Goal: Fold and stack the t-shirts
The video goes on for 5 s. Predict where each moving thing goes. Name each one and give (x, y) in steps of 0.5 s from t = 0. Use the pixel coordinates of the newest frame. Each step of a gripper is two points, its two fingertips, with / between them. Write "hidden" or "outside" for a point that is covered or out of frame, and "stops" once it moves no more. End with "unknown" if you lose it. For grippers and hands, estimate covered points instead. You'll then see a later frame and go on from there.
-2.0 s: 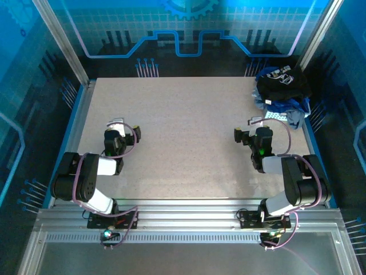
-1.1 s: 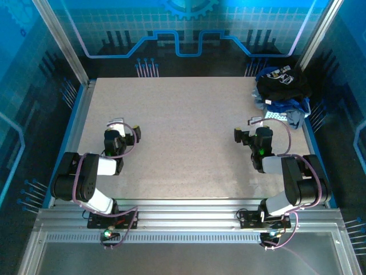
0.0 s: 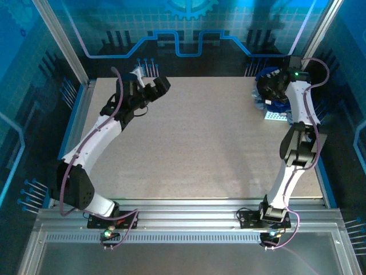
black t-shirt with floral print: (283, 84) (282, 79) (282, 73) (251, 91) (193, 128) (193, 129) (193, 129) (193, 129) (191, 127) (184, 121) (180, 132)
robot's left gripper: (154, 91)/(167, 82) (162, 100)/(172, 92) (163, 100)/(173, 92) (155, 100)/(167, 92) (131, 108)/(145, 99) (170, 145)/(186, 143) (186, 144)/(201, 151) (195, 138)/(195, 138) (177, 113)/(177, 113) (148, 94)/(148, 94) (123, 115)/(123, 115)
robot's right gripper: (269, 88)/(280, 96) (275, 94)/(277, 97) (277, 77)/(277, 77) (241, 20)/(242, 20) (159, 109)/(171, 109) (227, 118)/(239, 124) (236, 129)/(248, 135) (240, 129)/(248, 134) (242, 126)/(242, 126) (238, 109)/(246, 114) (220, 111)/(231, 119)

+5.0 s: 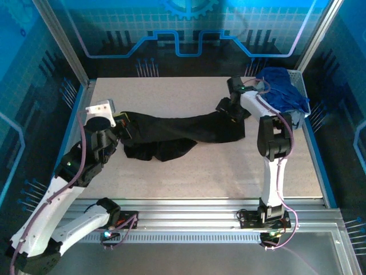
black t-shirt with floral print: (180, 132) (178, 135) (176, 133) (167, 120) (171, 102) (178, 114) (181, 119) (181, 119) (175, 124) (172, 125) (170, 121)
robot's left gripper: (123, 114)/(124, 114) (118, 120)/(119, 120) (117, 113)/(117, 113) (100, 92)/(101, 92) (95, 20)/(95, 20) (124, 82)/(132, 74) (145, 168)/(155, 160) (149, 162)/(149, 162) (115, 154)/(115, 154) (110, 153)/(111, 153) (110, 137)/(110, 136)
robot's right gripper: (220, 111)/(232, 119) (220, 124)/(220, 124) (228, 118)/(229, 118) (252, 94)/(253, 94) (245, 52)/(245, 52) (223, 90)/(231, 95) (228, 131)/(237, 137) (238, 161)/(247, 167) (235, 139)/(244, 144) (236, 140)/(236, 141) (238, 118)/(238, 118)

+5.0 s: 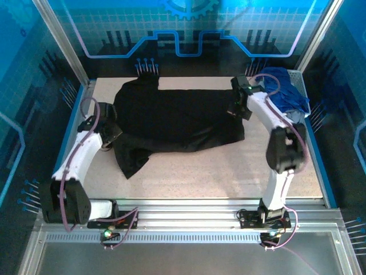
black t-shirt with floral print: (170, 121) (166, 119) (166, 119) (166, 119) (167, 118) (167, 118) (171, 121) (175, 127) (175, 128) (172, 126) (164, 109)
robot's left gripper: (110, 135)/(110, 135) (107, 134)/(117, 127) (115, 175)/(123, 166) (126, 167)/(126, 167) (113, 150)/(113, 150) (113, 151)/(113, 150) (110, 151)/(110, 150) (108, 158)/(108, 158) (109, 161)/(109, 161) (112, 156)/(112, 156) (103, 94)/(103, 94)
robot's right gripper: (236, 116)/(237, 116) (231, 112)/(241, 117) (236, 138)/(246, 143) (237, 137)/(247, 143) (240, 132)/(246, 137) (240, 133)/(240, 133) (250, 135)/(250, 135) (248, 159)/(256, 166) (244, 169)/(252, 177) (244, 157)/(245, 157) (250, 84)/(250, 84)

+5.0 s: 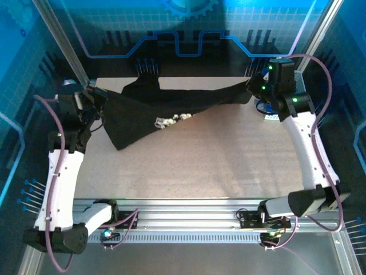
black t-shirt with floral print: (163, 108) (174, 107) (172, 108) (169, 85) (170, 62) (175, 109) (166, 107) (157, 106) (153, 93) (165, 50) (158, 50)
robot's left gripper: (102, 92)/(102, 92) (57, 76)/(57, 75) (88, 22)/(88, 21) outside (74, 41)/(74, 41) (129, 152)/(129, 152) (124, 130)/(124, 130) (36, 77)/(36, 76) (82, 17)/(82, 16) outside (60, 45)/(60, 44)
robot's right gripper: (251, 83)/(251, 83) (279, 85)/(279, 85) (252, 63)/(252, 63) (265, 21)/(265, 21) (260, 55)/(260, 55) (248, 132)/(248, 132) (248, 125)/(248, 125) (269, 86)/(269, 86) (244, 62)/(245, 62) (254, 19)/(254, 19) (266, 49)/(267, 49)

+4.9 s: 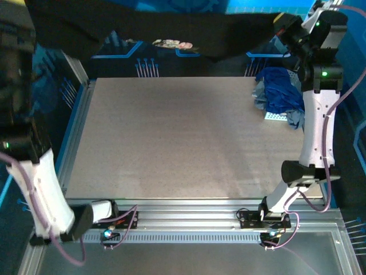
black t-shirt with floral print: (154, 31) (173, 120) (179, 123) (190, 128) (192, 133) (195, 137) (196, 138) (189, 139) (183, 133) (177, 127) (177, 127)
robot's left gripper: outside (132, 153)/(132, 153) (148, 162)/(148, 162) (154, 163)/(154, 163) (126, 177)/(126, 177) (129, 170)/(136, 159) (141, 114)/(141, 113) (124, 134)/(124, 133) (125, 106)/(126, 105) (125, 101)/(130, 92) (126, 173)/(130, 167)
robot's right gripper: (278, 19)/(278, 19) (244, 126)/(244, 126) (262, 145)/(262, 145) (270, 158)/(270, 158) (270, 160)/(270, 160) (269, 153)/(277, 161) (226, 125)/(232, 128) (216, 123)/(224, 126) (213, 120)/(220, 124) (211, 108)/(219, 113) (225, 121)/(233, 127)

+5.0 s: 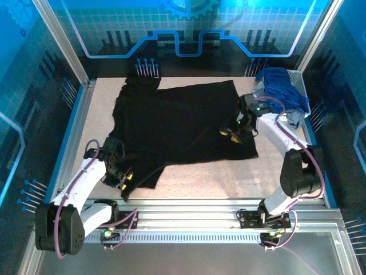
black t-shirt with floral print: (177, 127) (177, 127) (177, 127) (177, 123) (177, 124) (177, 124) (178, 126) (178, 127) (177, 129) (177, 135) (181, 135)
robot's left gripper: (124, 185)/(129, 179) (124, 174)/(128, 170) (123, 155)/(126, 153) (118, 151)/(127, 144) (115, 178)/(122, 168) (120, 166)/(120, 166) (121, 165)/(122, 165) (120, 173)/(120, 172) (118, 180)/(118, 180) (118, 196)/(118, 195) (123, 169)/(124, 169)
robot's right gripper: (224, 133)/(232, 138) (236, 150)/(243, 154) (236, 145)/(243, 149) (237, 138)/(246, 143) (235, 130)/(244, 135) (239, 133)/(248, 139) (255, 149)/(261, 156) (253, 156)/(257, 161) (255, 156)/(255, 156) (257, 171)/(257, 171) (256, 168)/(256, 169)

